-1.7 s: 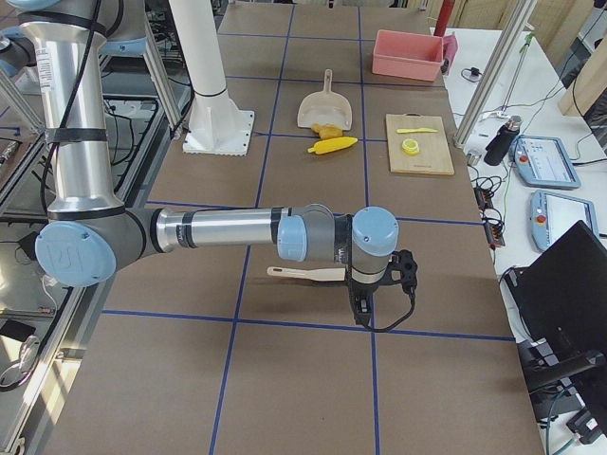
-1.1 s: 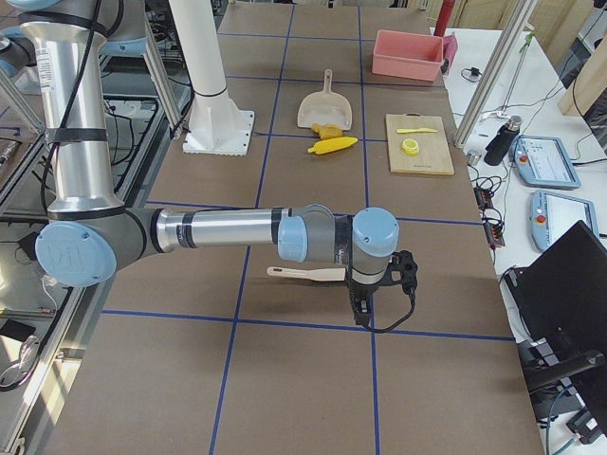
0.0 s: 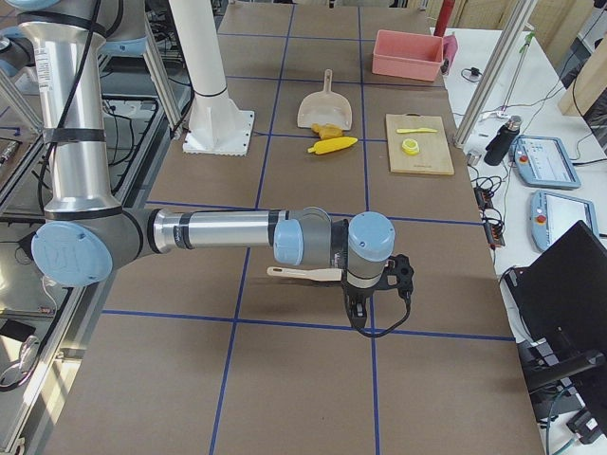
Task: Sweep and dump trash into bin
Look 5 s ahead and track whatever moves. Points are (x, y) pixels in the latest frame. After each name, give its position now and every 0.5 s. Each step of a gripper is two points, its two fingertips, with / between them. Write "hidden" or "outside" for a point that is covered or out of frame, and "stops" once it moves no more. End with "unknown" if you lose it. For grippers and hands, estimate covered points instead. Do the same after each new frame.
robot's left gripper: (329, 2)/(330, 10) (332, 2)/(333, 9) (336, 2)/(335, 9) (341, 14)/(335, 21) (338, 32)/(327, 36) (334, 51)/(317, 53) (336, 60)/(317, 60) (335, 73)/(316, 73) (337, 76)/(318, 77) (338, 80)/(319, 80) (339, 82)/(320, 82)
robot's right gripper: (352, 285)/(355, 320) (352, 287)/(354, 322) (351, 285)/(354, 321) (351, 271)/(355, 306) (325, 251)/(326, 283) (297, 251)/(300, 281) (291, 258)/(295, 286) (297, 261)/(302, 288) (300, 256)/(305, 281) (293, 256)/(297, 282) (285, 261)/(288, 287)

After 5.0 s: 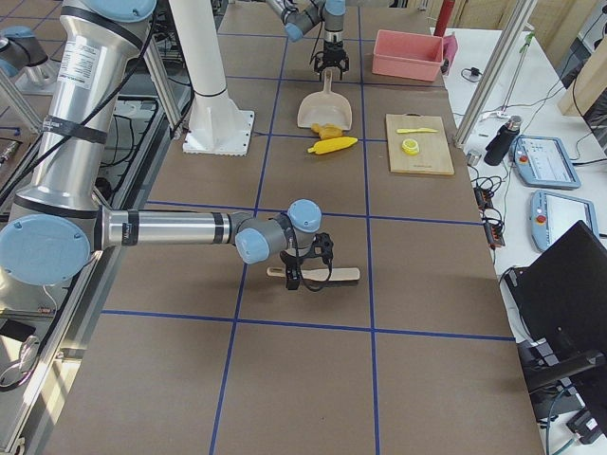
beige hand brush: (317, 276) (317, 276) (322, 267) (338, 237) (354, 206) (361, 179) (354, 160) (335, 153) (333, 146) (332, 139) (332, 132)
yellow toy corn cob: (333, 145) (333, 145) (333, 145) (333, 145) (333, 145) (333, 145) (333, 145) (334, 143) (334, 138) (333, 133) (333, 127)
brown toy potato: (331, 134) (331, 134) (331, 134) hidden hidden hidden (331, 134) (331, 134) (332, 129) (333, 124) (335, 120)
robot's right gripper: (285, 261)/(288, 287) (285, 268)/(287, 285) (287, 272)/(288, 279) (298, 257)/(299, 264) (325, 216)/(327, 222) (334, 183)/(336, 188) (329, 162)/(330, 167) (310, 153)/(310, 157) (297, 154)/(297, 158) (302, 148)/(302, 153) (308, 134)/(308, 138)

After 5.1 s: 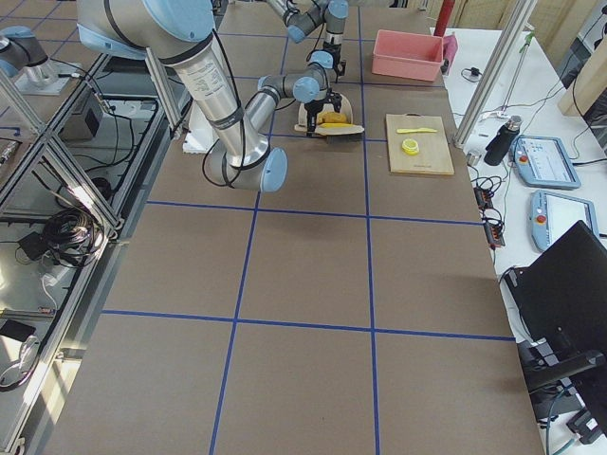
beige hand brush: (332, 130) (329, 118) (325, 106) (324, 106) (323, 110) (323, 114) (320, 122) (321, 133) (334, 155) (335, 185) (331, 217)
beige dustpan: (325, 107) (324, 105) (323, 103) (323, 102) (324, 102) (324, 101) (327, 98) (334, 92) (354, 79) (369, 64) (382, 47)
yellow toy corn cob: (333, 126) (330, 119) (326, 111) (327, 108) (329, 106) (332, 104) (334, 101) (340, 96) (359, 82) (373, 67) (386, 52)
brown toy potato: (335, 118) hidden hidden hidden hidden (334, 98) (335, 94) (339, 88) (355, 74) (368, 58) (379, 41)
tan toy ginger root: (321, 118) (316, 113) (311, 108) hidden hidden hidden hidden hidden (346, 77) (356, 66) (369, 53)
robot's left gripper: (334, 85)/(317, 81) (328, 86)/(320, 84) (324, 85)/(323, 85) (324, 85)/(323, 85) (324, 84)/(324, 84) (325, 83)/(324, 83) (325, 83)/(325, 83) (329, 78)/(329, 78) (343, 64)/(342, 64) (352, 51)/(352, 51) (363, 33)/(362, 34)
robot's right gripper: (308, 130)/(309, 134) (303, 115)/(304, 119) (300, 103)/(300, 108) (301, 98)/(301, 103) (300, 104)/(300, 109) (299, 111)/(298, 116) (294, 117)/(294, 122) (294, 129)/(294, 134) (307, 153)/(308, 158) (309, 191)/(309, 197) (298, 223)/(298, 230)

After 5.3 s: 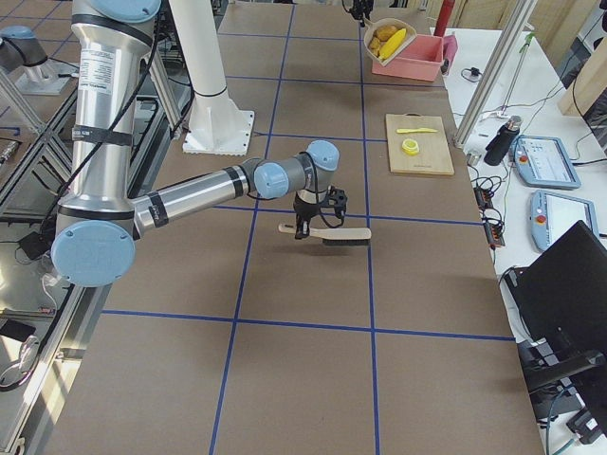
beige hand brush: (329, 234) (331, 231) (334, 227) (334, 224) (326, 223) (321, 222) stops
beige dustpan: (389, 39) (389, 35) (388, 31) (388, 27) (386, 27) (388, 28) (391, 26) (396, 19) (386, 28) (359, 57) (327, 94)
tan toy ginger root: (376, 45) (377, 41) (378, 37) (380, 34) (381, 38) (397, 48) (409, 55) stops
robot's left gripper: (365, 28)/(365, 29) (362, 26)/(362, 26) (362, 18)/(361, 18) (365, 14)/(365, 14) (365, 12)/(365, 12) (368, 13)/(368, 13) (371, 12)/(371, 12) outside/(377, 0) (370, 3)/(370, 3) (346, 38)/(346, 38) (324, 74)/(323, 74)
robot's right gripper: (297, 231)/(297, 237) (310, 228)/(311, 235) (314, 224)/(315, 230) (306, 218)/(306, 225) (293, 218)/(293, 224) (289, 220)/(289, 226) (291, 213)/(290, 230) (294, 206)/(294, 227) (328, 200)/(327, 224) (351, 234)/(354, 262) (347, 280)/(345, 311)

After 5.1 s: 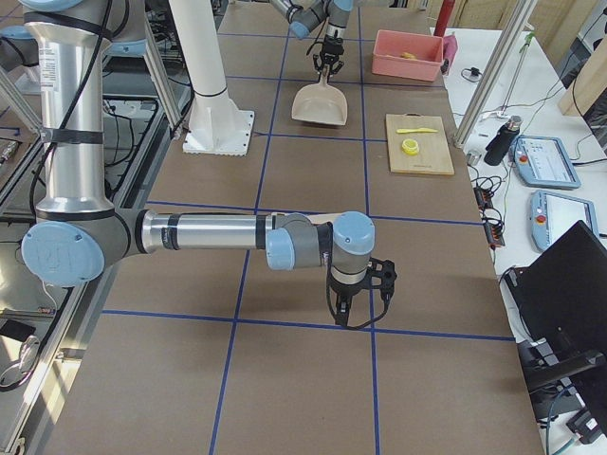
robot's left gripper: (322, 80)/(322, 80) (321, 91)/(320, 91) (325, 92)/(324, 92) (330, 95)/(323, 93) (347, 87)/(327, 84) (372, 43)/(356, 50) (354, 16)/(347, 22) outside/(339, 5) stops

